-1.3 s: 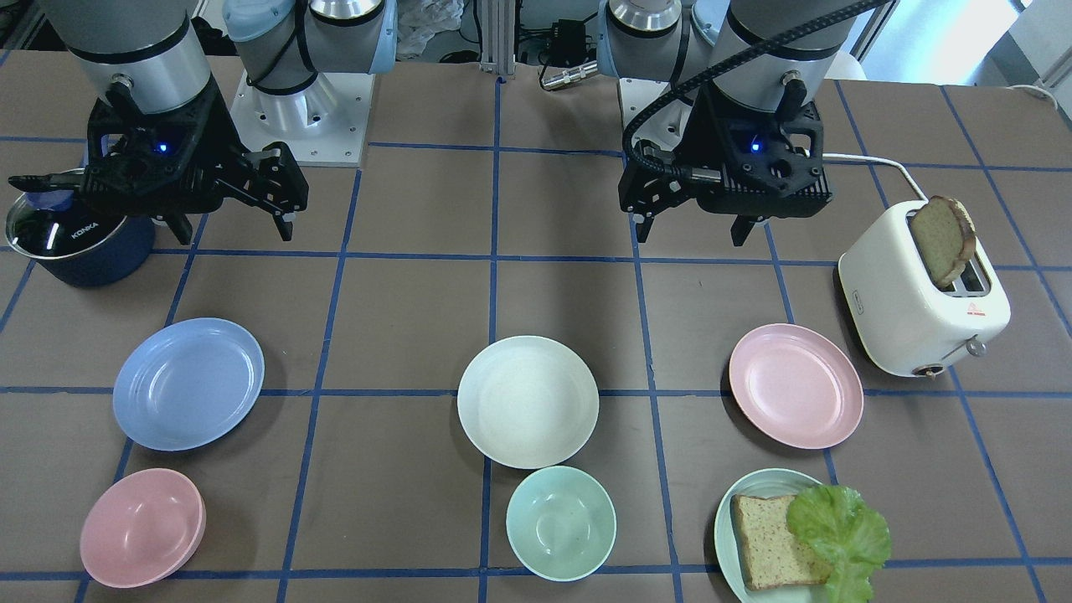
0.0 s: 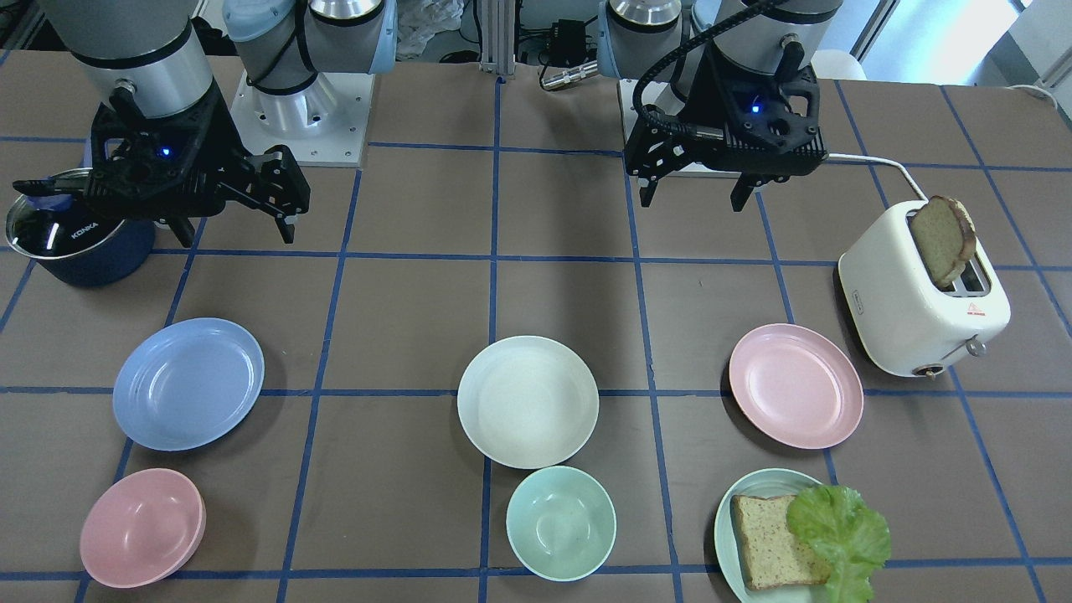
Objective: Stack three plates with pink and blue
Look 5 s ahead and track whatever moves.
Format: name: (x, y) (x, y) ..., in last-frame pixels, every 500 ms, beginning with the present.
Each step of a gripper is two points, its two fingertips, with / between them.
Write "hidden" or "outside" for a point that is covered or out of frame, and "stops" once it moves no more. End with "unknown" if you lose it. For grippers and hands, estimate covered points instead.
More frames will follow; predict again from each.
pink plate: (796, 385) (796, 385) (796, 385) (796, 385) (796, 385) (796, 385) (794, 386) (786, 392) (730, 391) (658, 387) (596, 385)
robot's left gripper: (730, 207)/(647, 203) (738, 204)/(654, 199) (744, 223)/(665, 220) (750, 289)/(680, 286) (741, 333)/(680, 331) (754, 357)/(700, 356) (748, 377)/(713, 376) (729, 382)/(726, 381) (690, 376)/(687, 375) (616, 372)/(613, 372) (516, 371)/(513, 371)
robot's right gripper: (287, 237)/(197, 241) (286, 237)/(195, 241) (276, 241)/(186, 244) (233, 252)/(146, 252) (169, 275)/(89, 272) (160, 338)/(87, 337) (139, 376)/(73, 379) (144, 380)/(89, 383) (140, 376)/(115, 378) (131, 375)/(129, 376) (96, 372)/(94, 372)

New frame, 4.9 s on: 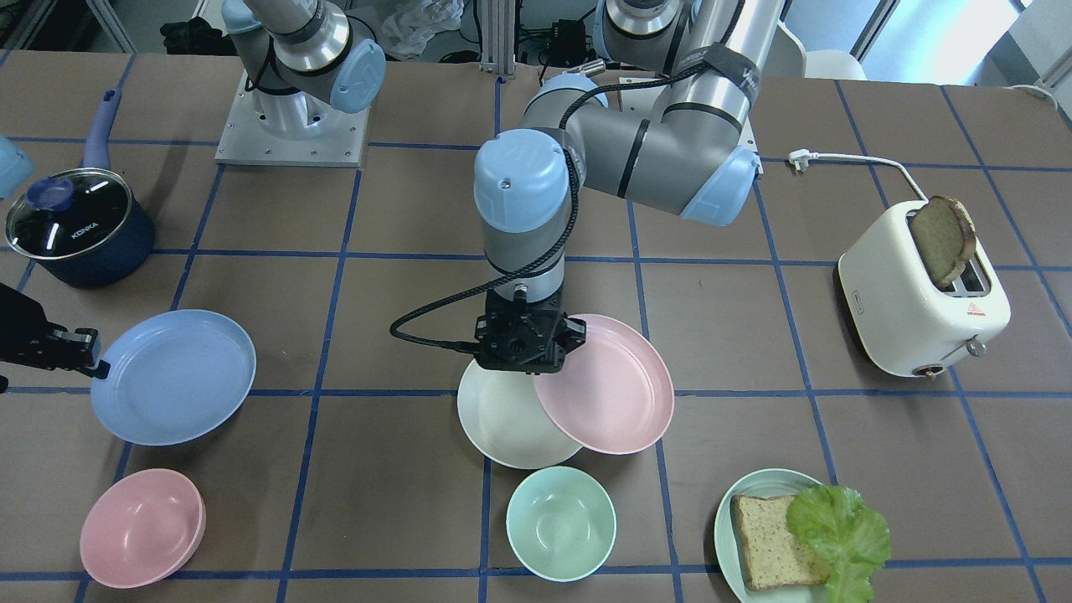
pink plate: (603, 384) (574, 389) (544, 394) (529, 397) (529, 397) (529, 397) (529, 397) (529, 397) (529, 397) hidden hidden
blue plate: (172, 377) (171, 383) (170, 389) (215, 391) (309, 390) (403, 388) (469, 389) (495, 395) (522, 400) stops
robot's left gripper: (538, 371)/(534, 371) (470, 374)/(467, 374) (465, 376)/(456, 376) (509, 378)/(456, 380) (605, 312)/(528, 316) (706, 244)/(621, 244) (774, 220)/(690, 224) stops
robot's right gripper: (106, 373)/(104, 373) (78, 373)/(76, 373) (82, 376)/(79, 376) (109, 384)/(107, 384) (217, 378)/(214, 378) (330, 371)/(327, 370) (419, 358)/(416, 358) (450, 377)/(447, 376) (454, 380)/(450, 380) (427, 407)/(385, 400) (279, 396)/(197, 388)

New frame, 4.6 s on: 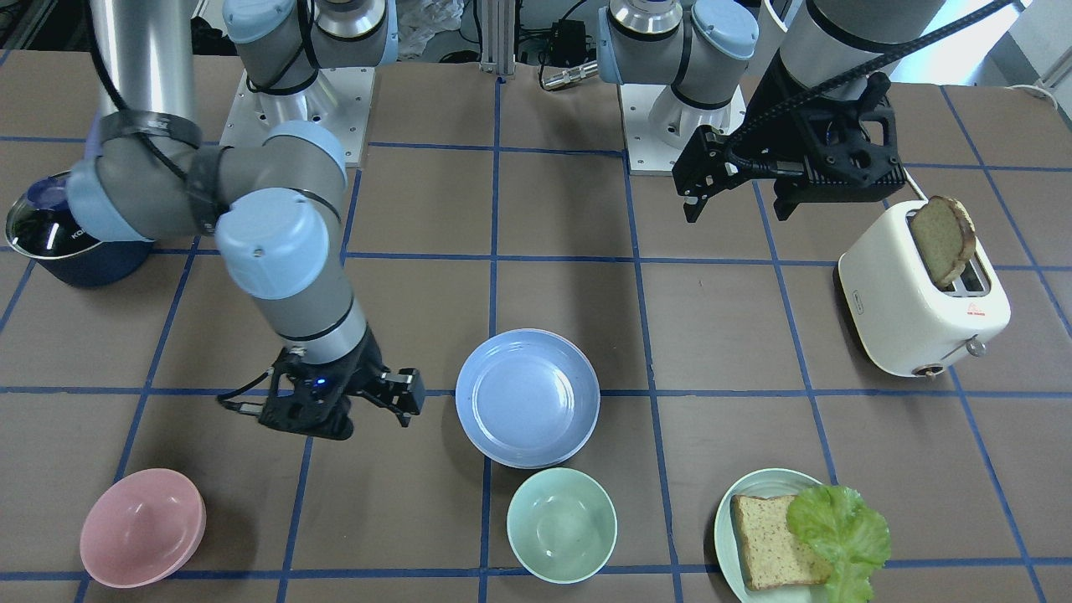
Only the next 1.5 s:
robot's right gripper: (404, 416)/(349, 408) (261, 375)/(173, 367) (270, 258)/(178, 254) (269, 244)/(177, 241)

